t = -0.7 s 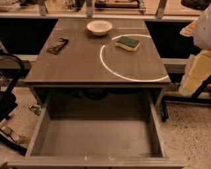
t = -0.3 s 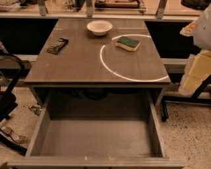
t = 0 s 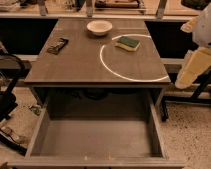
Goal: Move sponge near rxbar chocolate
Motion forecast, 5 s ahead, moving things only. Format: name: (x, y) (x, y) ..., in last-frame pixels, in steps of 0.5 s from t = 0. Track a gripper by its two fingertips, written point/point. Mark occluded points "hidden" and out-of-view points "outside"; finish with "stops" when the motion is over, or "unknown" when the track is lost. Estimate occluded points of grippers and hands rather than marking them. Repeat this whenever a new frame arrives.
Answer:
green and yellow sponge: (128, 44) (128, 44) (128, 44) (128, 44) (128, 44) (128, 44) (128, 44) (126, 43) (125, 43) (122, 42) (118, 37)
yellow robot gripper: (179, 86)/(182, 29) (169, 58)/(185, 13) (160, 47)/(181, 9) (152, 44)/(173, 12) (142, 44)/(160, 19) (134, 46)/(148, 27) (132, 51)/(142, 35) (129, 49)/(137, 36) (126, 47)/(131, 38) (123, 46)/(128, 37) (119, 41)/(123, 32)

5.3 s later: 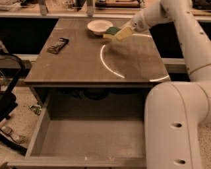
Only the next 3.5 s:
green and yellow sponge: (115, 34) (104, 35) (90, 39) (80, 43) (77, 44) (76, 45) stops
yellow robot gripper: (116, 38)/(120, 29) (104, 39)/(109, 30) (90, 43)/(94, 35) (81, 46)/(85, 38) (78, 48)/(82, 39) (77, 50)/(81, 40) (75, 52)/(80, 40) (74, 54)/(80, 40)

